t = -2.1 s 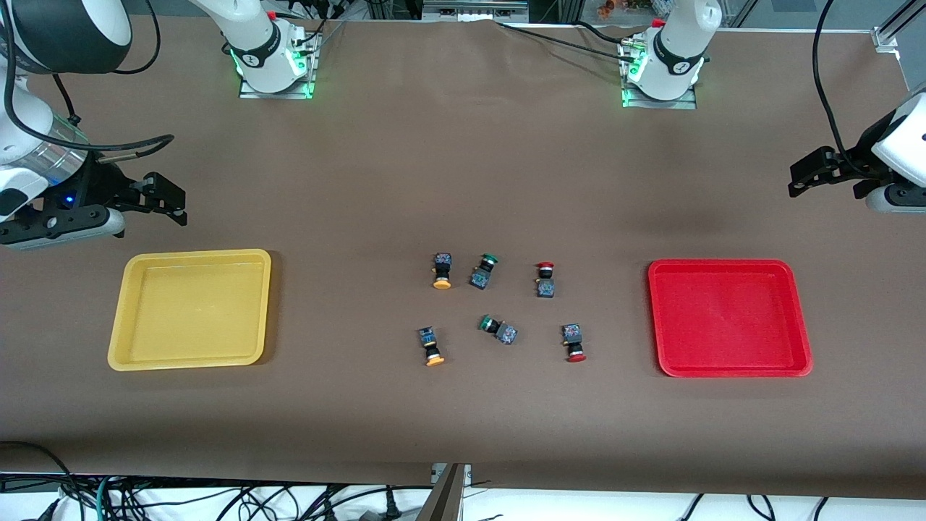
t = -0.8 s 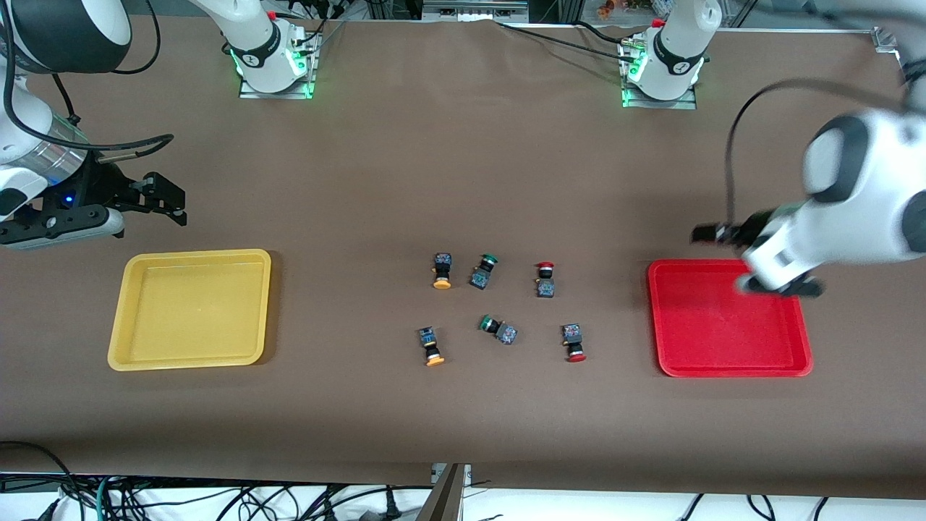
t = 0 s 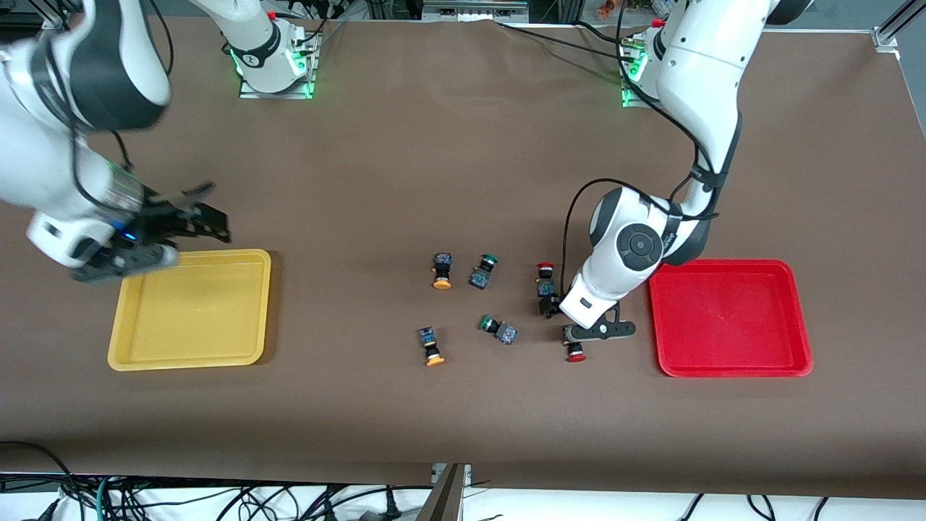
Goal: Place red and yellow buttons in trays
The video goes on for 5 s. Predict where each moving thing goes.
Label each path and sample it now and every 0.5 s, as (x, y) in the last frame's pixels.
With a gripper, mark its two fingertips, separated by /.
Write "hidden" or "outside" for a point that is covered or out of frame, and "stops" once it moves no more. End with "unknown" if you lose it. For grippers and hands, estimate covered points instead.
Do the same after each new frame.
yellow push button: (431, 346) (431, 346) (431, 346) (431, 346) (431, 346) (408, 351) (349, 360) hidden hidden (198, 301) (198, 301)
red push button: (573, 343) (573, 343) (573, 343) (573, 343) (573, 343) hidden hidden hidden (708, 308) stops
robot's left gripper: (547, 314)/(585, 312) (545, 324)/(583, 324) (546, 332)/(584, 334) (555, 336)/(593, 338) (567, 340)/(586, 341) (629, 325)/(648, 326) (710, 304)/(729, 308) (687, 301)/(727, 311) (602, 284)/(645, 294) (541, 283)/(579, 290) (524, 280)/(561, 284)
robot's right gripper: (181, 251)/(229, 240) (265, 280)/(308, 266) (338, 313)/(379, 298) (394, 346)/(432, 331) (412, 347)/(446, 332) (414, 354)/(427, 348) (314, 356)/(327, 348) (197, 311)/(211, 303) (220, 308)/(254, 294) (369, 274)/(405, 271) (422, 267)/(456, 269)

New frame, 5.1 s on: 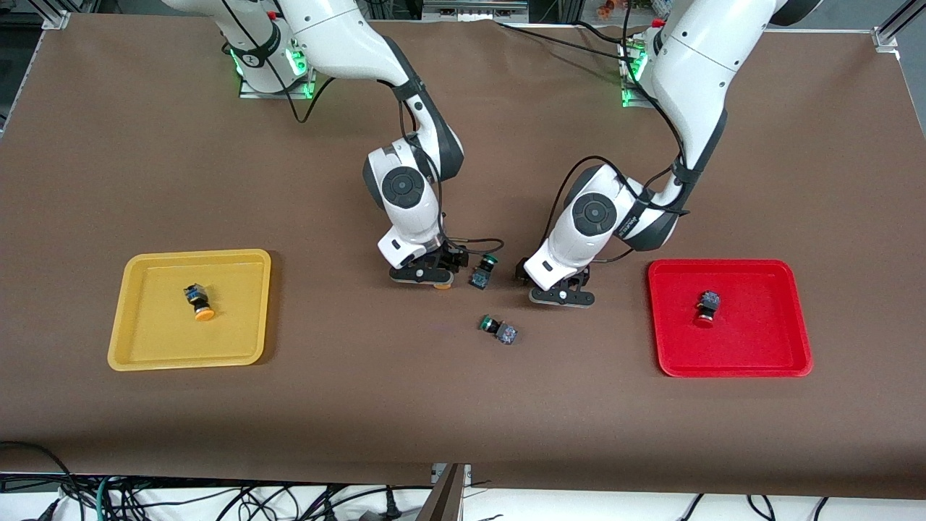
yellow push button: (441, 271) (360, 282) (279, 293) (246, 298) stops
robot's left gripper: (525, 281)/(563, 285) (528, 284)/(557, 287) (537, 287)/(553, 288) (605, 281)/(623, 285) (719, 294)/(736, 305) (761, 304)/(775, 317) (753, 317)/(771, 335) (762, 290)/(795, 325) (772, 270)/(818, 298) (758, 224)/(816, 245) (769, 216)/(824, 217)
robot's right gripper: (423, 266)/(456, 269) (426, 268)/(443, 269) (299, 299)/(317, 295) (214, 295)/(231, 289) (229, 305)/(264, 295) (225, 287)/(270, 275) (179, 227)/(231, 217) (131, 191)/(187, 182) (127, 187)/(184, 178) (120, 188)/(179, 179) (117, 189)/(175, 180)

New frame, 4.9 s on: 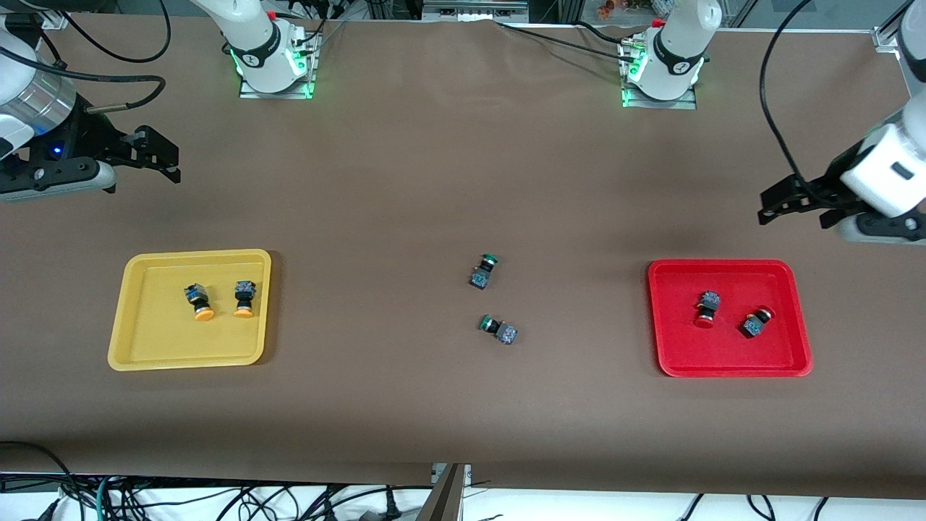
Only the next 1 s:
robot's left gripper: (762, 219)/(819, 222) (764, 205)/(817, 204) (769, 202)/(822, 201)

